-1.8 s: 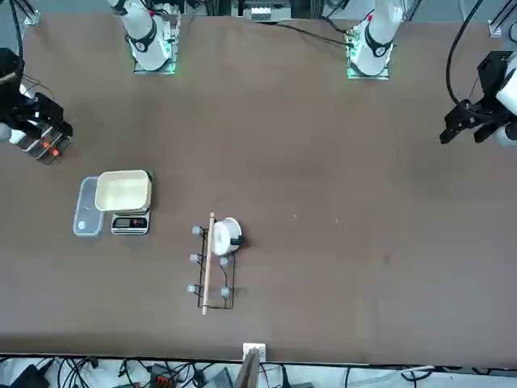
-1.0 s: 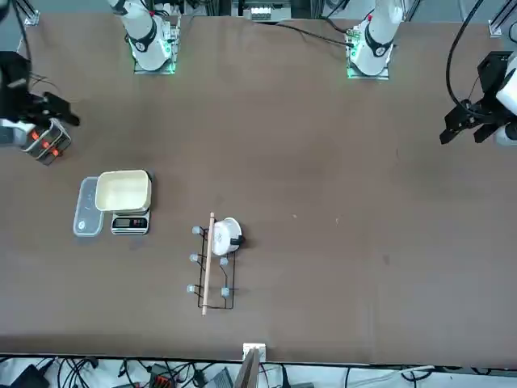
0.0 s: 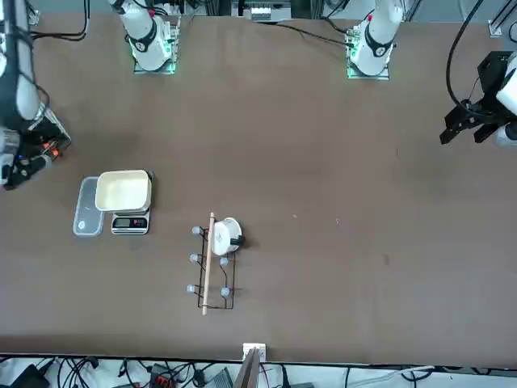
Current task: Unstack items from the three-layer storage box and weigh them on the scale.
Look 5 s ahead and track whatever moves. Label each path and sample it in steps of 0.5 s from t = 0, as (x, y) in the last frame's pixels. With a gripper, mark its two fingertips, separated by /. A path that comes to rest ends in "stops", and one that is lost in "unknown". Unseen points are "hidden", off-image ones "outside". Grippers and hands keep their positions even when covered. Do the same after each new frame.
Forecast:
left gripper: (50, 145)/(57, 136) (40, 141)/(48, 133) (38, 140)/(46, 133) (36, 140)/(43, 133) (33, 138)/(40, 132) stops

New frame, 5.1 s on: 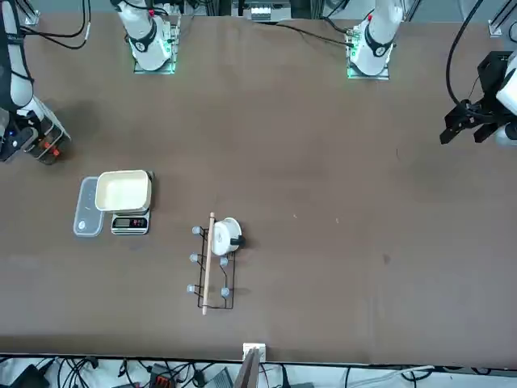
top translucent drawer with orange handle: (23, 121) (33, 137) (35, 141) (37, 144) stops
left gripper: (36, 138)/(39, 136) (45, 150)/(48, 148) (44, 150)/(50, 145) (44, 149)/(52, 143) (43, 148)/(53, 140) (37, 146)/(48, 138) (35, 146)/(46, 138) (36, 148)/(47, 140) (37, 150)/(46, 143) (37, 152)/(46, 145) (38, 151)/(44, 146)

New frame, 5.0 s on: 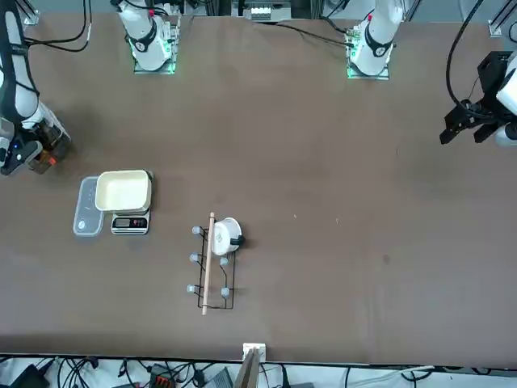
top translucent drawer with orange handle: (39, 147) (39, 147) (39, 147) hidden hidden hidden hidden hidden hidden (34, 139) (30, 132)
brown toy chicken wing: (40, 150) (38, 146) (42, 145) (74, 158) (107, 183) (119, 190) stops
left gripper: (38, 151)/(44, 146) (35, 147)/(41, 142) (40, 147)/(46, 141) (75, 162)/(77, 155) (111, 187)/(111, 179) (120, 191)/(120, 182) (115, 190)/(118, 178) (83, 173)/(88, 163) (63, 161)/(70, 153) (57, 154)/(63, 148) (48, 145)/(54, 139)

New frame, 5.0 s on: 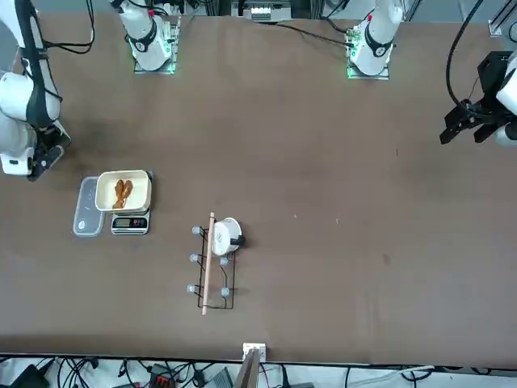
top translucent drawer with orange handle: (30, 132) (26, 125) (23, 120) (23, 120) (23, 120) (23, 120) hidden hidden hidden hidden hidden
left gripper: (48, 145)/(54, 139) (43, 141)/(49, 135) (39, 137)/(45, 132) (38, 137)/(45, 131) (37, 137)/(44, 131) (42, 140)/(49, 133) (55, 148)/(63, 140) (53, 150)/(62, 141) (47, 149)/(56, 141) (45, 148)/(52, 142) (46, 147)/(50, 143)

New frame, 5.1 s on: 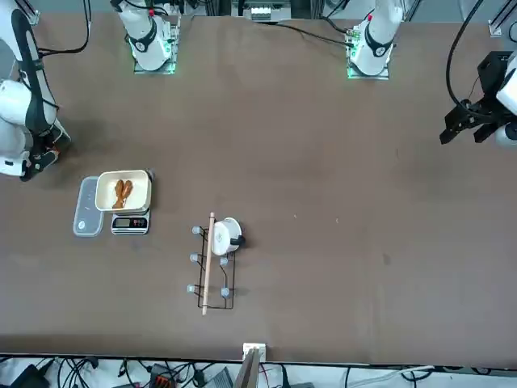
middle translucent drawer with orange handle: (32, 129) (32, 129) (36, 133) (46, 147) (50, 152) stops
left gripper: (46, 146)/(49, 144) (46, 146)/(49, 144) (50, 150)/(53, 148) (60, 162)/(63, 159) (62, 166)/(68, 161) (57, 161)/(66, 154) (48, 151)/(58, 143) (52, 158)/(62, 150) (54, 160)/(63, 152) stops

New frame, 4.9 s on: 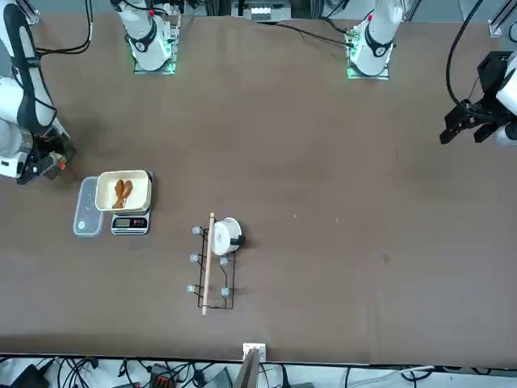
middle translucent drawer with orange handle: (50, 152) hidden hidden hidden hidden hidden (50, 152) (49, 151) (45, 146) (38, 137) (33, 131)
cream toy dumpling: (57, 156) (70, 162) (83, 168) (96, 176) (106, 186) (111, 191) stops
left gripper: (53, 158)/(61, 151) (67, 164)/(74, 156) (82, 170)/(88, 161) (95, 176)/(101, 167) (106, 185)/(113, 174) (102, 181)/(108, 171) (79, 168)/(86, 160) (68, 164)/(76, 157) (61, 160)/(69, 154) (53, 153)/(60, 146) (48, 147)/(55, 141)

